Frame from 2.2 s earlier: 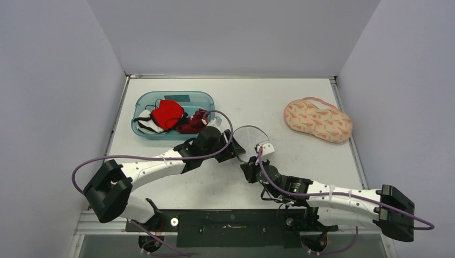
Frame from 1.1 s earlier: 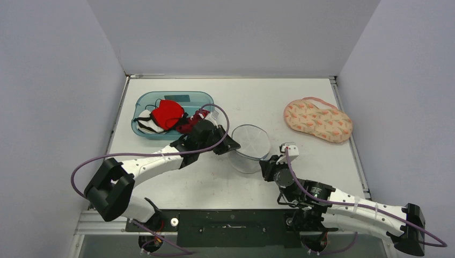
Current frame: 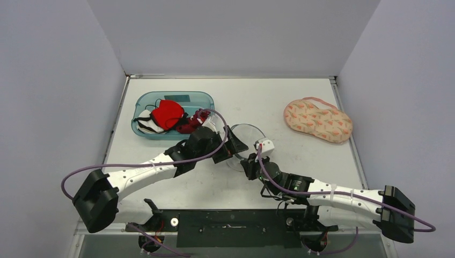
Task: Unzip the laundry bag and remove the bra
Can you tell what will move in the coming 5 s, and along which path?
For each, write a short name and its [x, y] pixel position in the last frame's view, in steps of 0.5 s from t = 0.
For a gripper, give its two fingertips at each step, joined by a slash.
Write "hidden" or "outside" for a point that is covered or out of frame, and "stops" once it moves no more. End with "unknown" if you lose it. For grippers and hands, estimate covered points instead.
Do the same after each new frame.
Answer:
white mesh laundry bag: [247, 147] [248, 148] [247, 147] [246, 147] [246, 148] [246, 149] [246, 149] [247, 147] [232, 145] [217, 157] [234, 161]
robot's left gripper: [233, 155]/[247, 147] [240, 150]/[241, 149] [237, 147]/[237, 147] [236, 146]/[236, 146] [228, 150]/[240, 143] [207, 145]/[221, 139] [199, 154]/[213, 146] [196, 155]/[209, 148] [183, 143]/[197, 136] [167, 138]/[182, 131] [182, 150]/[197, 146]
robot's right gripper: [241, 161]/[242, 161] [241, 162]/[241, 162] [248, 162]/[248, 161] [256, 159]/[257, 159] [249, 163]/[265, 160] [252, 155]/[267, 159] [254, 153]/[263, 163] [257, 152]/[258, 152] [239, 128]/[240, 128] [228, 145]/[229, 144] [243, 155]/[247, 153]

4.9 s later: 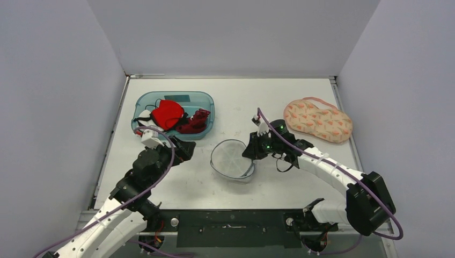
white mesh laundry bag: [233, 161] [237, 158] [238, 159] [242, 161] [244, 162] [244, 162] [240, 160] [238, 161] [238, 161] [235, 160] [234, 154]
robot's left gripper: [179, 147]/[194, 142] [196, 153]/[210, 151] [203, 154]/[217, 151] [210, 152]/[222, 150] [216, 146]/[228, 145] [223, 148]/[228, 148] [223, 154]/[223, 154] [224, 154]/[224, 154] [223, 153]/[223, 153] [222, 153]/[222, 153] [212, 145]/[212, 145]
robot's right gripper: [243, 154]/[244, 154] [248, 152]/[262, 146] [227, 178]/[235, 171] [232, 183]/[235, 180] [234, 184]/[237, 181] [235, 183]/[238, 181] [230, 186]/[243, 173] [222, 154]/[237, 152] [223, 148]/[234, 149] [228, 149]/[229, 149] [226, 143]/[226, 143]

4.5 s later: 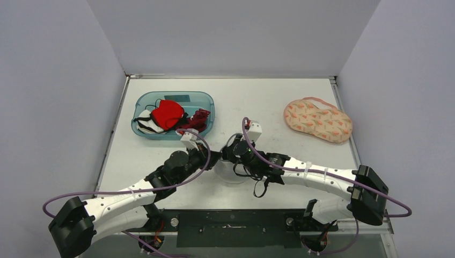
white mesh laundry bag: [235, 160] [234, 153] [232, 147] [234, 145] [239, 139] [241, 144] stops
black bra: hidden hidden [221, 146] [222, 147] [229, 141] [229, 146] stops
robot's left gripper: [222, 153]/[222, 153] [212, 145]/[212, 145] [207, 146]/[207, 146] [206, 150]/[206, 150] [214, 133]/[214, 133] [213, 148]/[213, 148] [215, 148]/[215, 148] [214, 152]/[214, 152] [214, 154]/[214, 154] [219, 150]/[219, 150] [219, 153]/[219, 153]
robot's right gripper: [228, 149]/[229, 149] [226, 142]/[227, 142] [253, 134]/[254, 134] [268, 137]/[268, 137] [269, 124]/[270, 124] [274, 138]/[274, 138] [268, 136]/[284, 136] [232, 150]/[240, 147] [233, 148]/[241, 145] [236, 164]/[242, 161] [236, 167]/[245, 163]

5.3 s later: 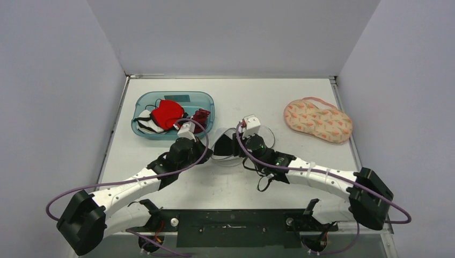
white mesh laundry bag: [241, 145] [241, 145] [244, 147] [247, 149] [248, 149] [248, 148] [248, 148] [251, 149] [252, 152] stops
black bra: [225, 146] [224, 147] [227, 148] [229, 150] [230, 151] [230, 151] [230, 151] [234, 150] [236, 152] stops
robot's left gripper: [212, 151]/[212, 151] [211, 151]/[211, 151] [218, 154]/[218, 154] [218, 153]/[218, 153] [218, 153]/[218, 153] [218, 153]/[218, 153] [219, 153]/[219, 153] [220, 154]/[220, 154] stops
robot's right gripper: [232, 142]/[240, 139] [228, 151]/[234, 148] [234, 173]/[241, 168] [225, 157]/[238, 150] [222, 158]/[233, 152] [224, 153]/[225, 153] [223, 154]/[228, 151] [233, 152]/[233, 152] [243, 152]/[246, 151] [230, 157]/[244, 151] [233, 158]/[238, 155]

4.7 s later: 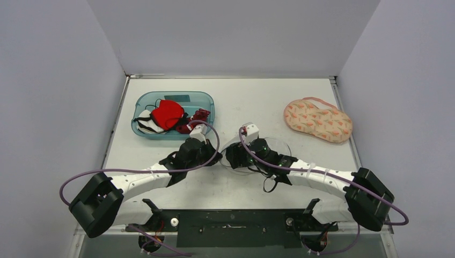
white mesh laundry bag: [253, 154] [254, 154] [251, 154] [250, 156] [250, 156] [248, 158] [246, 161] [245, 164] stops
black bra: [237, 154] [238, 153] [239, 152] [241, 150] [244, 143] [245, 142] [245, 143] [245, 146] [245, 160] [241, 162] [238, 164]
robot's left gripper: [222, 155]/[222, 155] [222, 156]/[222, 156] [222, 155]/[222, 155] [224, 151]/[224, 151] [225, 149]/[225, 149] [223, 146]/[223, 146] [223, 143]/[223, 143] [214, 150]/[219, 149] [206, 156]/[214, 154] [205, 158]/[216, 156] [204, 154]/[217, 152]
robot's right gripper: [228, 156]/[241, 150] [234, 157]/[236, 156] [236, 152]/[237, 151] [237, 155]/[238, 154] [246, 139]/[247, 139] [247, 134]/[247, 133] [248, 133]/[249, 132] [239, 148]/[240, 148] [232, 165]/[234, 163] [218, 173]/[232, 163] [230, 159]/[247, 152]

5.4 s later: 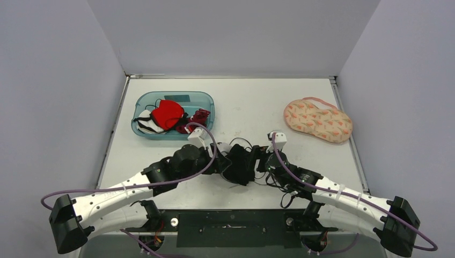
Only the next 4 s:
white mesh laundry bag: [247, 165] [245, 165] [243, 167] [241, 168] stops
black bra: [238, 165] [236, 165] [233, 164] [229, 164] [225, 164] [224, 162] [225, 158] [225, 150] [225, 146]
robot's left gripper: [220, 162]/[230, 162] [218, 169]/[224, 169] [207, 173]/[212, 173] [208, 173]/[213, 173] [208, 172]/[214, 172] [205, 173]/[214, 172] [197, 170]/[213, 167] [193, 142]/[204, 140] [215, 133]/[218, 135]
robot's right gripper: [245, 156]/[259, 155] [244, 157]/[260, 155] [245, 161]/[260, 162] [237, 166]/[243, 166] [230, 165]/[238, 164] [232, 164]/[233, 164] [237, 153]/[238, 153] [241, 137]/[241, 137] [241, 136]/[241, 136]

